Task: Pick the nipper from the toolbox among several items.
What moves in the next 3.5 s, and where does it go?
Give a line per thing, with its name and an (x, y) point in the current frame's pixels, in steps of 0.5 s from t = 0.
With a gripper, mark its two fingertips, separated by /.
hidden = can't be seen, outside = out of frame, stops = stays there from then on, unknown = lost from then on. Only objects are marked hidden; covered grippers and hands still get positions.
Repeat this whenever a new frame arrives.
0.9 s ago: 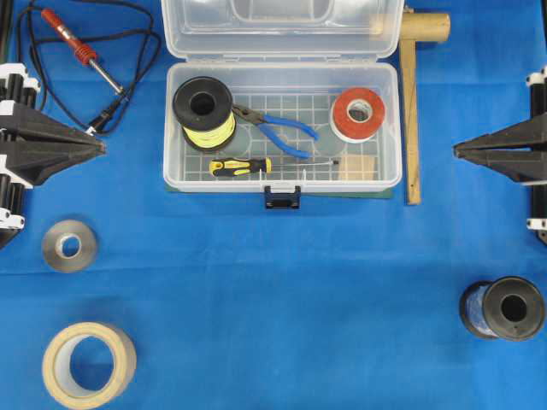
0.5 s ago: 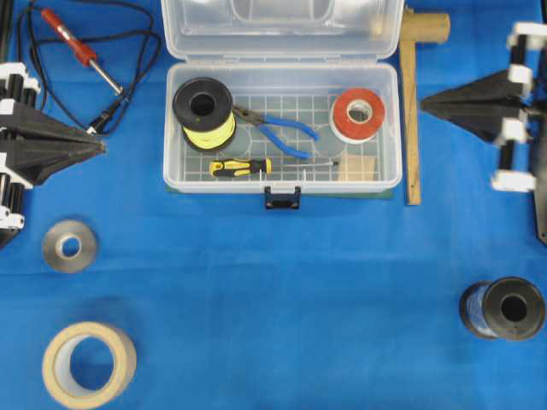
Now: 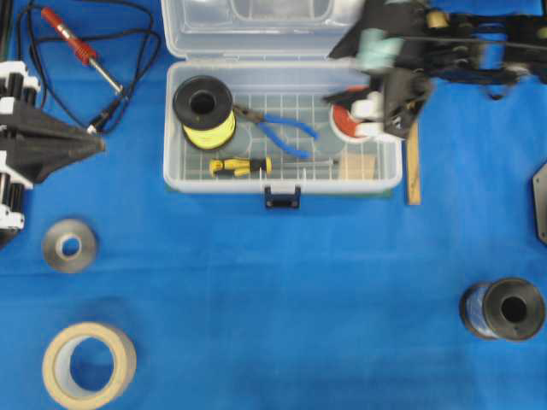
blue-handled nipper: (275, 130) (275, 130) (275, 130) (272, 111) (285, 131) (291, 182) (286, 233) (281, 272)
robot's left gripper: (97, 139)/(97, 144) (98, 140)/(98, 145) (100, 140)/(100, 145) (101, 135)/(100, 140) (102, 122)/(102, 127) (103, 116)/(103, 121) (107, 122)/(107, 127) (107, 125)/(107, 129)
robot's right gripper: (318, 103)/(330, 54) (292, 119)/(301, 80) (288, 133)/(298, 98) (287, 117)/(290, 105) (312, 99)/(315, 85) (310, 217)/(310, 203) (304, 268)/(305, 256) (307, 285)/(312, 238)

